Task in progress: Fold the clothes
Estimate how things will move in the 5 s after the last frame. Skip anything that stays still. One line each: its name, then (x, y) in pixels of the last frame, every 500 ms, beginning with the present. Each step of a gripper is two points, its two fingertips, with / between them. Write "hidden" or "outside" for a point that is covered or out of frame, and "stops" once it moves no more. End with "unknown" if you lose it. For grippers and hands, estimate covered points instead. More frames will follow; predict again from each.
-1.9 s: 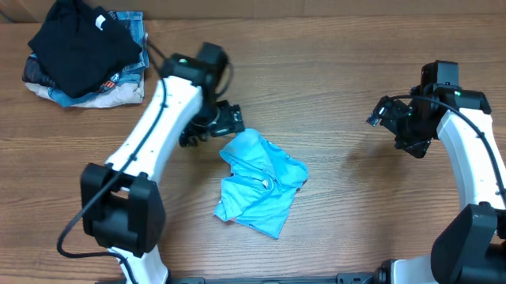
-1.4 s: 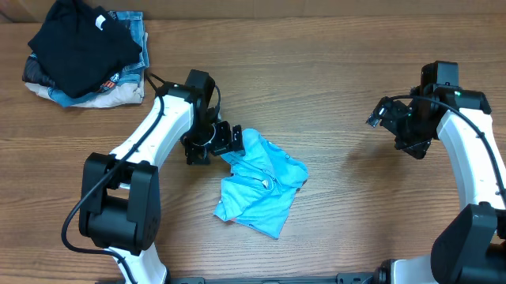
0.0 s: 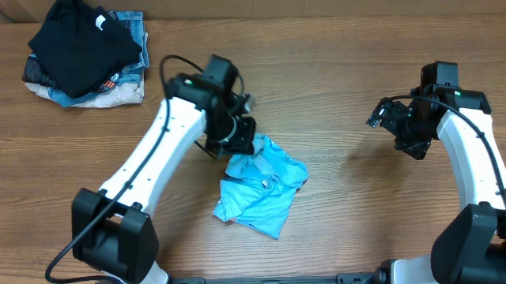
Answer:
light blue T-shirt: (262, 187) (263, 193) (267, 194) (270, 193) (271, 192) (271, 192) (271, 192) (271, 192) (272, 193) stops
robot's left gripper: (253, 153)/(253, 153) (292, 173)/(292, 173) (314, 197)/(318, 198) (304, 192)/(330, 200) (252, 168)/(293, 180) (211, 160)/(248, 169) (229, 182)/(254, 188) (242, 192)/(243, 192) (261, 203)/(261, 203) (260, 237)/(267, 239) (248, 199)/(278, 206)
robot's right gripper: (367, 124)/(398, 146) (367, 124)/(398, 146) (367, 123)/(398, 145) (371, 121)/(402, 144) (383, 123)/(412, 148) stops

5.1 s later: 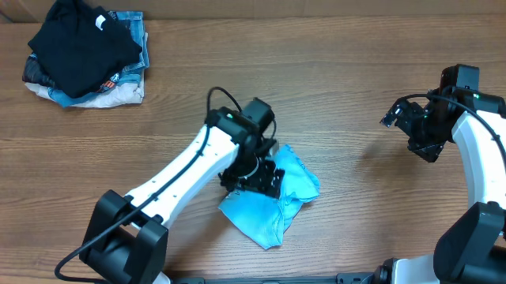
robot's left gripper: (246, 190)/(278, 197) (257, 184)/(277, 186) (279, 185)/(279, 185) (299, 187)/(306, 189) (310, 193)/(322, 197) (288, 149)/(325, 165) (190, 122)/(230, 112) (175, 122)/(215, 111) stops
robot's right gripper: (381, 123)/(410, 147) (381, 123)/(410, 147) (381, 123)/(410, 147) (381, 123)/(410, 147) (380, 125)/(409, 149) (375, 132)/(402, 155) (333, 170)/(363, 185) (310, 200)/(336, 202) (310, 201)/(330, 202) (316, 195)/(318, 195) (333, 187)/(341, 189)

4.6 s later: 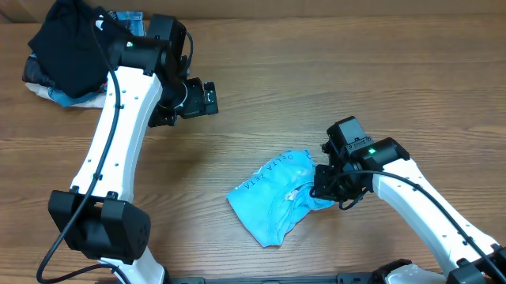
robot's left gripper: (173, 122)/(214, 112) (173, 123)/(213, 113) (173, 124)/(213, 113) (172, 124)/(213, 113) (172, 124)/(213, 114) (172, 124)/(213, 114) (172, 124)/(213, 114) (179, 118)/(219, 116) (226, 159)/(251, 163) (252, 179)/(272, 184) (273, 193)/(274, 193)
robot's right gripper: (319, 194)/(320, 194) (333, 186)/(346, 190) (323, 167)/(330, 169) (294, 193)/(294, 193) (310, 217)/(311, 217) (303, 170)/(311, 172) (307, 196)/(307, 196) (313, 155)/(348, 165) (331, 114)/(368, 127) (336, 113)/(371, 128) (336, 113)/(372, 127)

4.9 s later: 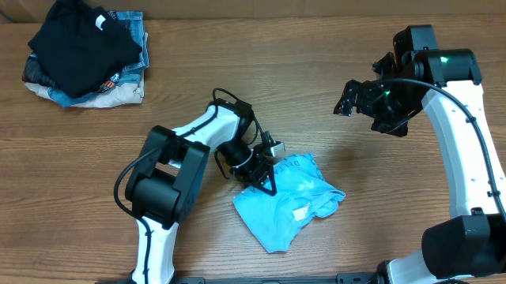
light blue T-shirt: (288, 200) (289, 187) (244, 131) (199, 75) (152, 31) (120, 32) (100, 42) (91, 47) (91, 48) (89, 50) (87, 52)
robot's left gripper: (269, 192)/(275, 194) (270, 175)/(271, 175) (232, 100)/(232, 100) (197, 69)/(198, 69) (143, 13)/(144, 13) (90, 17)/(91, 17) (68, 59)/(85, 52) (57, 81)/(85, 61) (39, 15)/(40, 15) (76, 58)/(76, 57) (70, 36)/(72, 35)
robot's right gripper: (336, 113)/(372, 127) (336, 115)/(372, 129) (337, 120)/(373, 133) (344, 129)/(383, 142) (346, 134)/(386, 147) stops

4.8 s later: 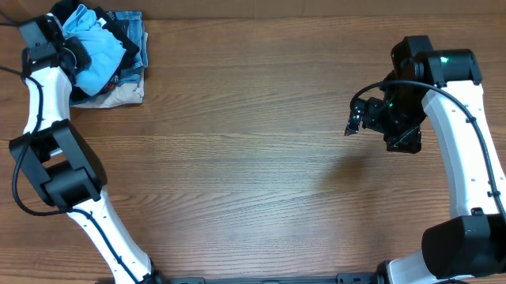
robot's left gripper: (74, 54)/(74, 54) (81, 1)/(84, 0) (102, 40)/(107, 38) (93, 12)/(96, 11) (64, 22)/(72, 19) (58, 42)/(92, 28) outside (46, 68)/(104, 59) (116, 165)/(168, 174) (144, 187)/(186, 194) (147, 186)/(187, 192)
robot's right gripper: (347, 135)/(387, 148) (347, 135)/(387, 148) (347, 134)/(387, 148) (347, 133)/(386, 147) (347, 132)/(386, 146) (346, 128)/(385, 143) (356, 119)/(397, 135) (380, 148)/(425, 163) (381, 182)/(420, 195) (380, 148)/(415, 161) (390, 132)/(425, 144)

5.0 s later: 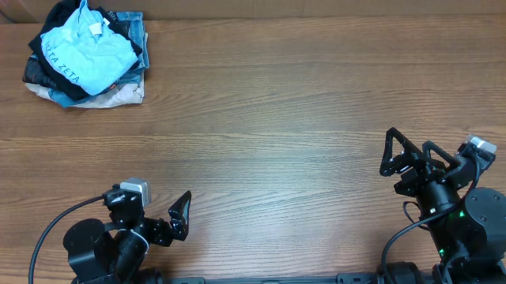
robot's left gripper: (147, 186)/(187, 192) (148, 188)/(188, 193) (148, 188)/(188, 193) (149, 188)/(188, 193) (149, 188)/(188, 193) (149, 189)/(188, 193) (149, 189)/(188, 193) (149, 189)/(188, 193) (152, 189)/(191, 195) (154, 168)/(193, 174) (153, 166)/(191, 170)
robot's right gripper: (390, 132)/(425, 144) (380, 157)/(415, 172) (378, 154)/(414, 165) (371, 147)/(404, 149) (370, 155)/(403, 154) (361, 161)/(398, 160) stops

